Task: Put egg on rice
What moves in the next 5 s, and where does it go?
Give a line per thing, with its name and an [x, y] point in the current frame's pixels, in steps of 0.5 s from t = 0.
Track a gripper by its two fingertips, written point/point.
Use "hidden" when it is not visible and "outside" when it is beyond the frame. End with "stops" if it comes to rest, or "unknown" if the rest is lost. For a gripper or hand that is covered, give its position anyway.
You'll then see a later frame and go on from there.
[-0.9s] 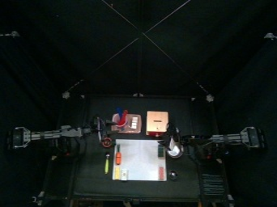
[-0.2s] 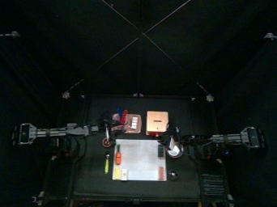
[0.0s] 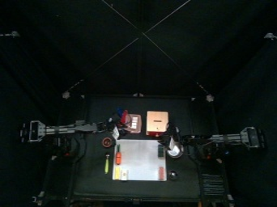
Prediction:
yellow egg slice: [117, 173] [117, 173] [117, 173] [117, 173] [117, 173] [117, 173] [117, 173] [120, 174] [124, 175] stops
robot's left gripper: [127, 126]/[130, 134] [121, 144]/[126, 149] [115, 159]/[123, 162] [113, 169]/[121, 172] [113, 170]/[121, 173] [113, 171]/[121, 174] [114, 172]/[120, 174] [117, 172]/[124, 173] [122, 173]/[129, 174] stops

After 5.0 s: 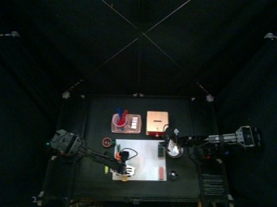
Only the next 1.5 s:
robot's left gripper: [122, 173]/[130, 174] [121, 169]/[130, 171] [126, 155]/[134, 161] [121, 144]/[123, 154]

